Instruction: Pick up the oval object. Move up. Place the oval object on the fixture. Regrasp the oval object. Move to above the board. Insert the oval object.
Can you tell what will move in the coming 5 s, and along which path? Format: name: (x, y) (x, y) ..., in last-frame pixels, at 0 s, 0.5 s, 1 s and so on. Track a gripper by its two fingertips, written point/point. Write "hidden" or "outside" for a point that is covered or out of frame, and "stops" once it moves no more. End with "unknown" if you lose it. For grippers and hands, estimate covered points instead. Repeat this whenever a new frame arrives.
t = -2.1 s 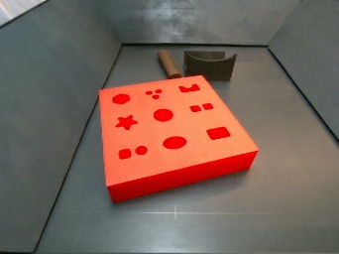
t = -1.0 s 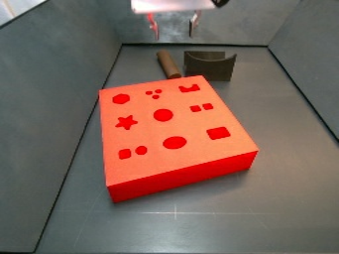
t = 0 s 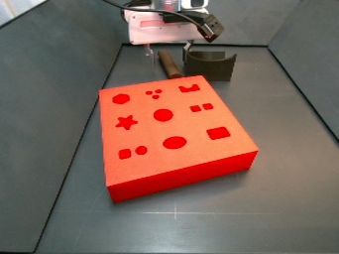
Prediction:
brown oval peg: (169, 64) (169, 64) (166, 65) (165, 65) (166, 64) (166, 48) (168, 31) (172, 12) (180, 1) (194, 1) (207, 2)
gripper: (184, 63)/(156, 66) (179, 67)/(152, 70) (172, 67)/(160, 68) (171, 67)/(159, 69) (172, 66)/(160, 68) (172, 50)/(159, 51) (173, 32)/(160, 34) (173, 6)/(159, 8) outside outside/(184, 1) (213, 6)/(197, 7)

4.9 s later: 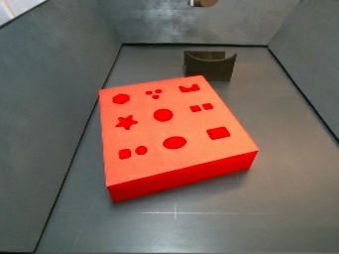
brown oval peg: (206, 2) (211, 4) (212, 10) (213, 31) (212, 52) (212, 54) stops
gripper: (211, 6)/(195, 7) (223, 7)/(207, 8) (223, 11)/(207, 12) (220, 39)/(205, 39) (219, 59)/(205, 58) (228, 59)/(197, 58) (234, 38)/(200, 36) (234, 19)/(199, 17) (215, 20)/(179, 17) (192, 28)/(157, 25) (182, 57)/(149, 48)

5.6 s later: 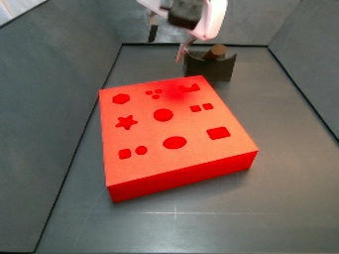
gripper: (179, 61)/(153, 45) (177, 62)/(159, 38) (174, 62)/(165, 32) (168, 61)/(169, 27) (165, 61)/(168, 27) (166, 61)/(167, 26) (184, 61)/(183, 25) (199, 61)/(199, 26) (209, 62)/(211, 27) (215, 42)/(216, 26) (221, 9)/outside

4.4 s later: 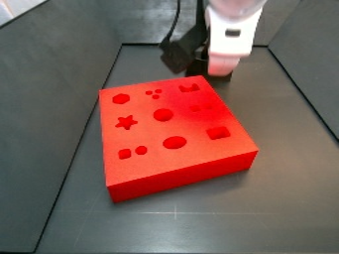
brown oval peg: hidden hidden (215, 1) hidden hidden (153, 4) (146, 6) (153, 9) (159, 11) (163, 21) (164, 35)
gripper: (214, 47)/(214, 31) (220, 16)/outside outside outside outside outside outside outside outside outside (182, 1)/outside

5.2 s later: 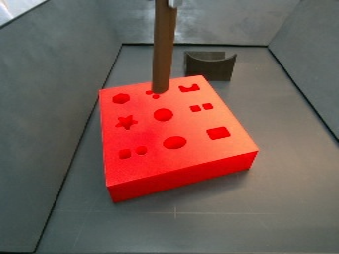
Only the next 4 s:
brown oval peg: (164, 40) (165, 57) (165, 83) (171, 89) (183, 91) (183, 95) (180, 103) (175, 116) (172, 124)
gripper: (181, 8)/(154, 1) (175, 40)/(156, 29) (168, 73)/(158, 58) (174, 80)/(167, 64) (190, 81)/(183, 65) (186, 86)/(179, 70) (184, 102)/(177, 86) (174, 113)/(169, 97) (173, 117)/(168, 101)

